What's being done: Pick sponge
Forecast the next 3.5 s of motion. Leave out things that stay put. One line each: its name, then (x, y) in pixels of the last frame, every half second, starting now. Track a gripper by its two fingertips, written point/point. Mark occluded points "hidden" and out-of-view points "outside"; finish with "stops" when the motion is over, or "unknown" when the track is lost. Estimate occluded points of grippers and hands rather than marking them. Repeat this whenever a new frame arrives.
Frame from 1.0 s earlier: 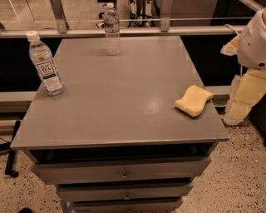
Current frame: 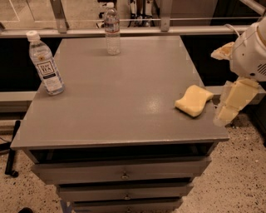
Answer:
yellow sponge: (194, 101) (194, 101) (194, 101) (194, 101) (194, 101) (188, 99) (182, 90) (178, 83)
robot gripper: (219, 123)/(212, 55) (209, 118)/(204, 58) (211, 119)/(207, 65) (209, 121)/(207, 73) (201, 121)/(202, 82) (192, 113)/(193, 86) (187, 103)/(188, 77) (184, 96)/(185, 70)

